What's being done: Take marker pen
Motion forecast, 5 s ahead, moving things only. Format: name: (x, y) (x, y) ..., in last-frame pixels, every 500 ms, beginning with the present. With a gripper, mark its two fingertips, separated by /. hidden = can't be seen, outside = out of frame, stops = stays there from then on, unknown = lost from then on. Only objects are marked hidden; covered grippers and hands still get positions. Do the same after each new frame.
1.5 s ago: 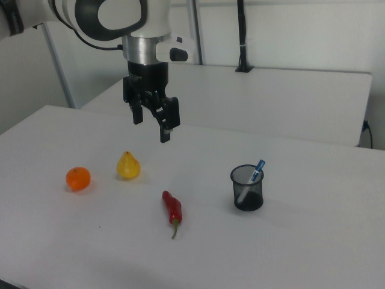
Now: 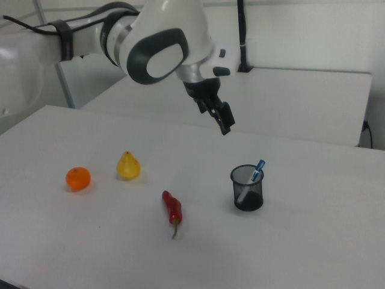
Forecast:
blue and white marker pen: (251, 182) (251, 182) (251, 182) (251, 182) (252, 179) (256, 166) (223, 157) (189, 148) (156, 139) (141, 156) (126, 173)
black robot gripper: (208, 116)/(226, 134) (226, 132)/(241, 147) (243, 148)/(255, 160) (257, 160)/(266, 169) (262, 160)/(266, 164) (265, 147)/(269, 151) (234, 138)/(238, 141) (202, 128)/(207, 132) (171, 119)/(176, 123) (155, 137)/(160, 140) (138, 155)/(143, 157)

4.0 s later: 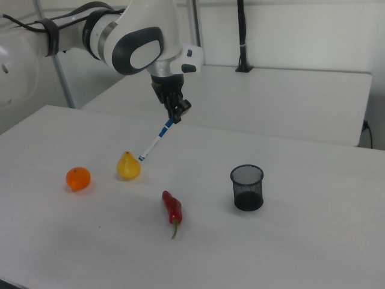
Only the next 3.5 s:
blue and white marker pen: (156, 139) (141, 156) (127, 173) (120, 188) (122, 200) (124, 211) (124, 213) (122, 213)
black robot gripper: (171, 119)/(176, 123) (155, 137)/(160, 140) (138, 155)/(144, 157) (130, 170)/(136, 172) (132, 182)/(137, 184) (133, 193)/(139, 194) (129, 192)/(143, 194) (131, 171)/(155, 177)

